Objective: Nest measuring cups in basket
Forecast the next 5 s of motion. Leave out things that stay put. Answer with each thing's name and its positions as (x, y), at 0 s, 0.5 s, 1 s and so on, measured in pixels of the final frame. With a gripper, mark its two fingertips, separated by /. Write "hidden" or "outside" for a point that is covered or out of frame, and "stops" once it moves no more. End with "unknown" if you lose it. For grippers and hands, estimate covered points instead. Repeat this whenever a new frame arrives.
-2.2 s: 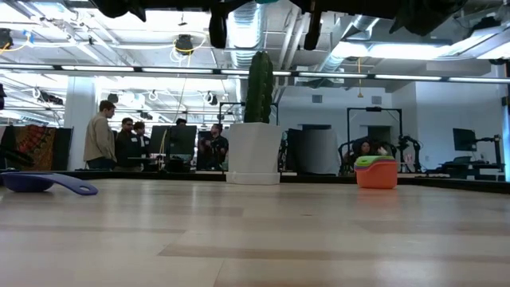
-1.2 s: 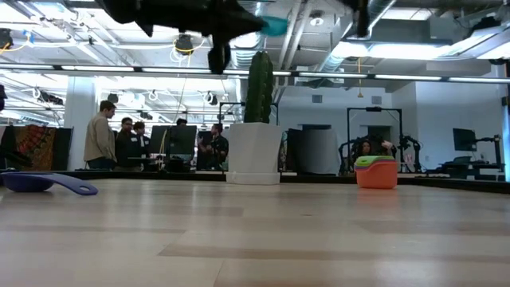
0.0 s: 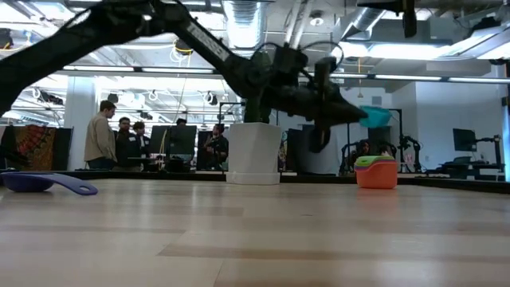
teal measuring cup: (373, 116) (371, 124) (373, 114) (375, 109) (375, 112) (375, 116) (376, 113) (377, 108) (380, 99) (386, 95) (382, 118)
robot's left gripper: (367, 112)/(367, 112) (361, 129)/(361, 129) (368, 104)/(368, 103) (369, 105)/(369, 105) (369, 105)/(369, 105) (369, 105)/(369, 105) (369, 103)/(369, 103) (369, 103)/(369, 95) (372, 93)/(372, 81) (339, 95)/(343, 88) (309, 78)/(312, 74)
robot's right gripper: outside/(358, 4) (357, 1)/(360, 11) (379, 61)/(386, 69) (386, 101)/(398, 106) (383, 105)/(389, 109) (378, 113)/(382, 115) (378, 112)/(380, 114) (387, 113)/(387, 113) (382, 107)/(383, 107) (393, 106)/(393, 107) (384, 144)/(384, 144)

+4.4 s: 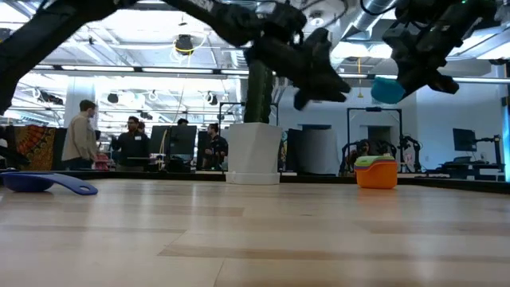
teal measuring cup: (387, 90) (383, 114) (379, 137) (375, 161) stops
robot's left gripper: (349, 97)/(352, 89) (315, 78)/(318, 74) (303, 81)/(307, 77) (302, 82)/(306, 78) (288, 74)/(293, 70) (243, 86)/(250, 81) (143, 127)/(157, 122) (65, 158)/(86, 154) (18, 163)/(37, 162) outside (15, 118)/(15, 118)
robot's right gripper: (391, 100)/(392, 100) (385, 140)/(385, 140) (382, 153)/(384, 154) (380, 154)/(389, 156) (379, 123)/(390, 128) (377, 106)/(385, 111) (363, 95)/(370, 102) (358, 89)/(365, 97) (307, 67)/(312, 86) (247, 76)/(252, 97) (156, 94)/(166, 113)

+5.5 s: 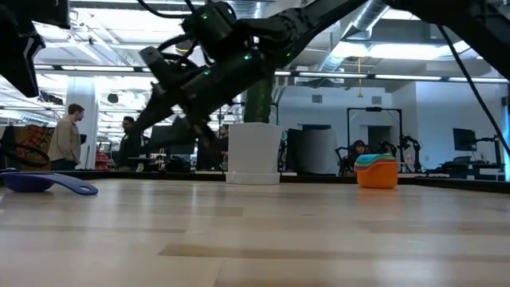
dark blue measuring spoon: (45, 183) (45, 183) (45, 183) (38, 184) (30, 185) (24, 186) (24, 186) (42, 177) (72, 185) stops
robot's left gripper: (36, 94)/(33, 94) (19, 96)/(16, 96) (21, 96)/(18, 96) (31, 103)/(30, 103) (27, 115)/(27, 116) (71, 156)/(70, 157) (85, 173)/(86, 173) (84, 189)/(80, 188) (112, 168)/(107, 160) (85, 168)/(104, 161) (70, 174)/(108, 161)
robot's right gripper: (130, 132)/(145, 147) (60, 143)/(91, 160) (62, 146)/(100, 155) (81, 180)/(116, 185) (109, 111)/(136, 126) (185, 36)/(200, 55) (197, 14)/(211, 36) (198, 12)/(211, 36) (198, 13)/(211, 37) (200, 16)/(213, 39) (207, 26)/(219, 48)

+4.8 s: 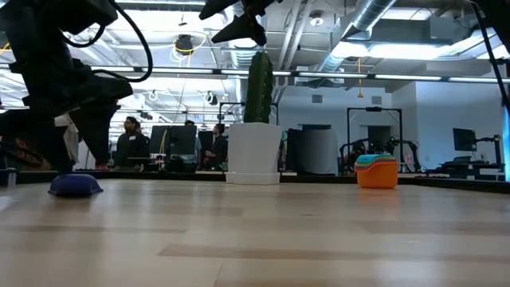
dark blue measuring spoon: (75, 186) (72, 186) (61, 186) (59, 187) (65, 188) (72, 190) (79, 192) (80, 192) (80, 192) (83, 190) (96, 181)
robot's left gripper: (73, 172)/(104, 162) (57, 193)/(98, 188) (65, 191)/(85, 192) (90, 166)/(106, 164) (54, 165)/(68, 164) (54, 175)/(61, 171) (14, 145)/(8, 141) (90, 134)/(68, 128) (90, 182)/(1, 193) (103, 200)/(46, 227) (70, 220)/(54, 228)
robot's right gripper: (202, 18)/(214, 41) (209, 27)/(220, 49) (222, 38)/(232, 58) (237, 44)/(247, 61) (213, 45)/(225, 76) (187, 57)/(211, 97) (129, 89)/(169, 146) (109, 140)/(161, 199) (197, 93)/(228, 134) (213, 87)/(243, 127) (215, 91)/(244, 128)

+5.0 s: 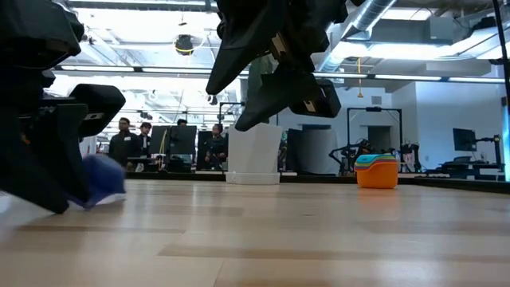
dark blue measuring spoon: (96, 181) (54, 163) (134, 59) (167, 41) (200, 22) hidden hidden hidden (261, 24) (242, 28) (209, 4)
robot's left gripper: (70, 220)/(54, 228) (60, 195)/(60, 195) (157, 105)/(157, 105) (176, 89)/(176, 89) (219, 69)/(219, 69) (265, 10)/(265, 10) outside outside (260, 5)/(261, 10) outside outside
robot's right gripper: (215, 91)/(244, 128) (209, 61)/(232, 92) outside/(239, 1) outside outside outside outside outside outside (233, 21)/(235, 25) outside

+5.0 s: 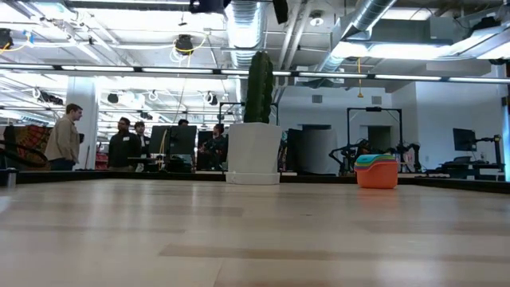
dark blue measuring spoon: (209, 4) (201, 2) hidden hidden hidden (267, 1) (269, 20) (271, 39) (281, 56) (319, 89) (368, 124)
robot's left gripper: outside outside outside outside outside outside (246, 9)/(246, 9) (264, 23)/(264, 23) (262, 47)/(262, 45) (251, 81)/(254, 69) (245, 90)/(250, 79)
robot's right gripper: outside outside outside outside outside outside (271, 22)/(278, 35) (280, 39)/(280, 40) (287, 54)/(287, 54) (330, 88)/(330, 88) (382, 125)/(382, 125)

